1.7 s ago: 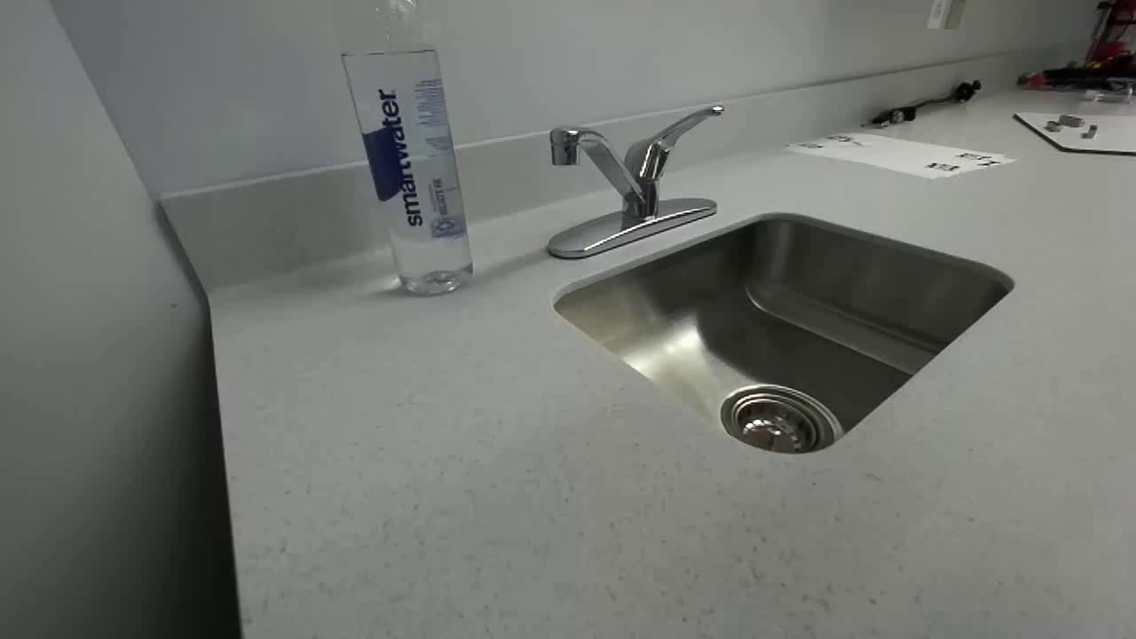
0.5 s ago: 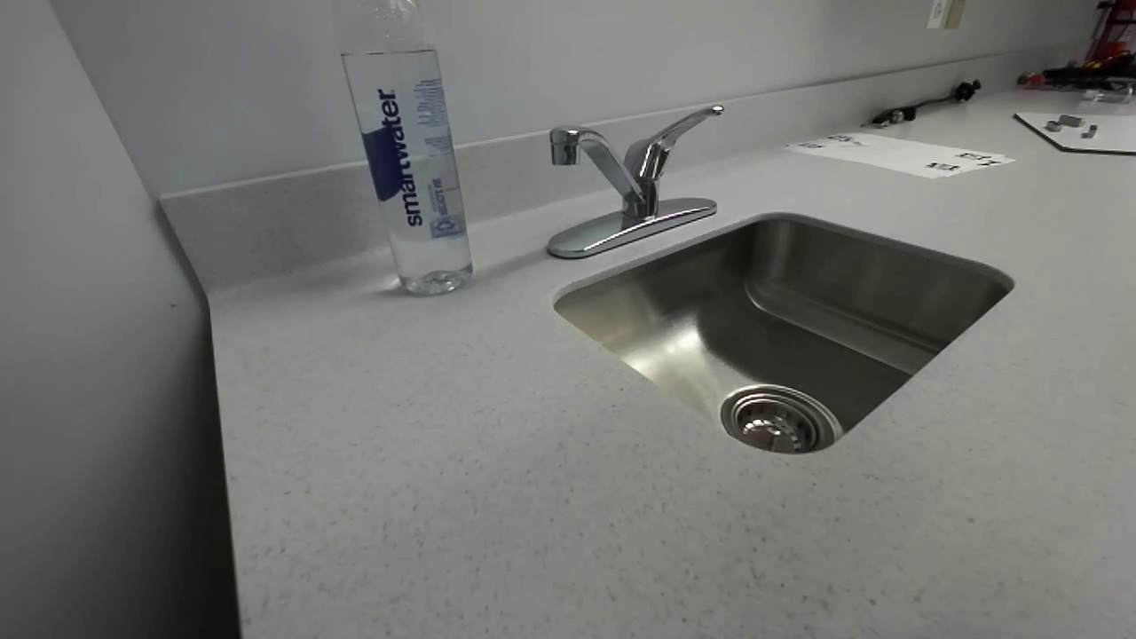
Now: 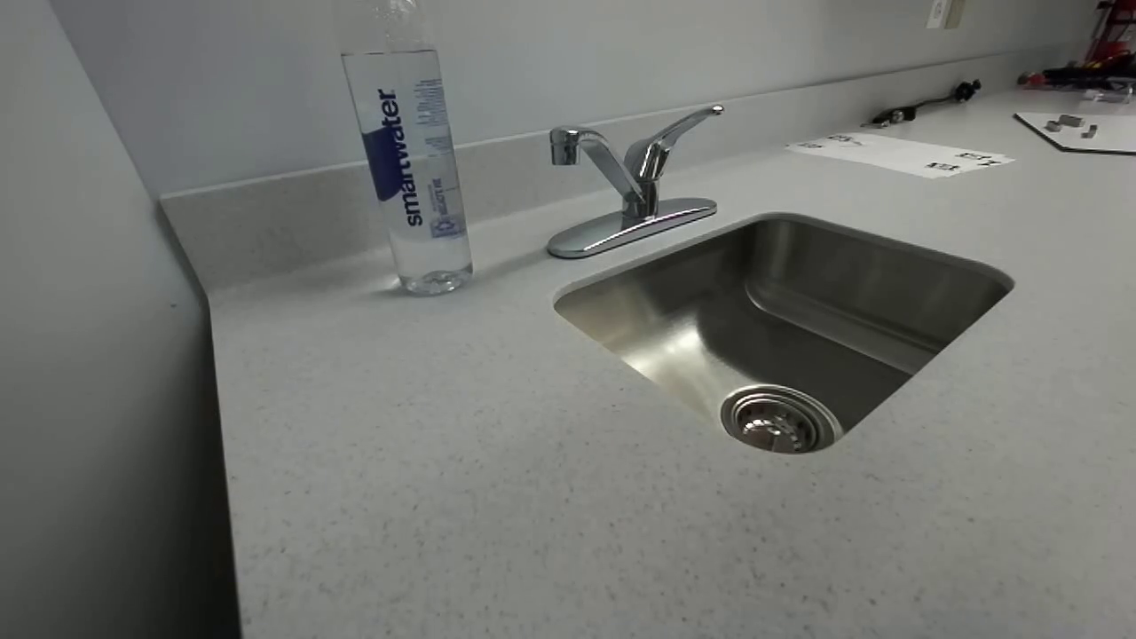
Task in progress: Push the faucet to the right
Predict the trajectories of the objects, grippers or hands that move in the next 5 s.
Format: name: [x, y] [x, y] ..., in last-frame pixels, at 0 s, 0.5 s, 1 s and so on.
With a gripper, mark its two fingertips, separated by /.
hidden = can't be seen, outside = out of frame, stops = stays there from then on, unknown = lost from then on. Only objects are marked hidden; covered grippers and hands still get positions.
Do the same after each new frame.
gripper: outside outside outside outside outside [929, 8]/[911, 5] [734, 60]/[692, 61] [625, 80]/[568, 80] [559, 114]/[492, 112] [537, 132]/[466, 126] [558, 136]/[484, 125]

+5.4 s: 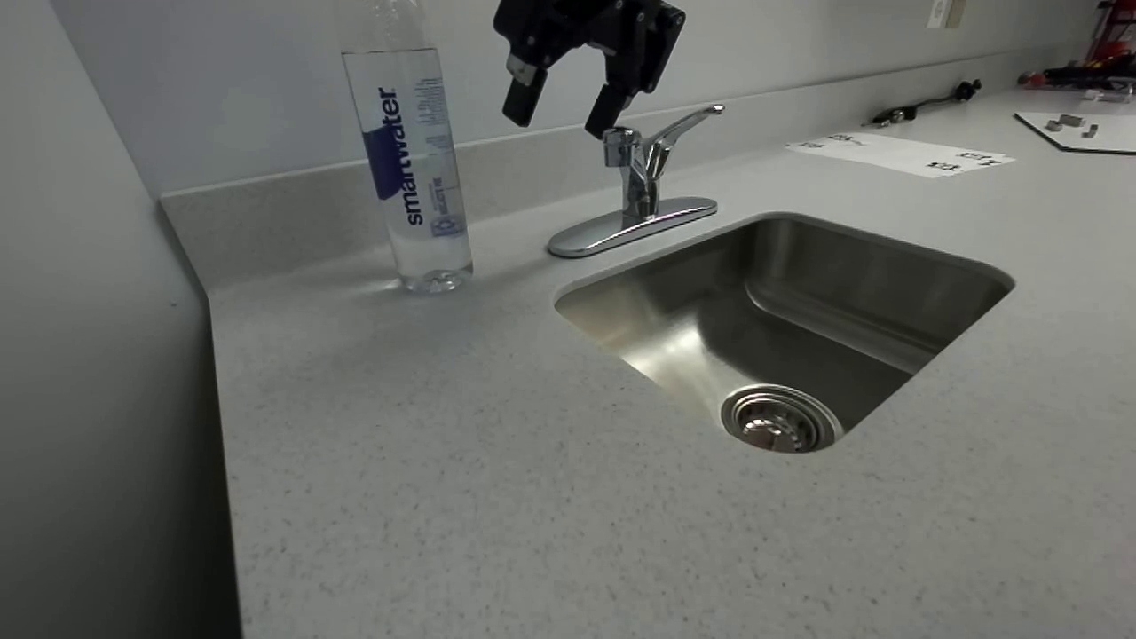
chrome faucet spout: [628, 162] [679, 156] [729, 146] [754, 141] stops
gripper: [592, 136]/[516, 123] [652, 137]/[580, 127] [724, 136]/[659, 132] [765, 128]/[701, 129] [787, 106]/[723, 108] [811, 77]/[748, 79] [790, 55]/[725, 54] outside outside outside outside

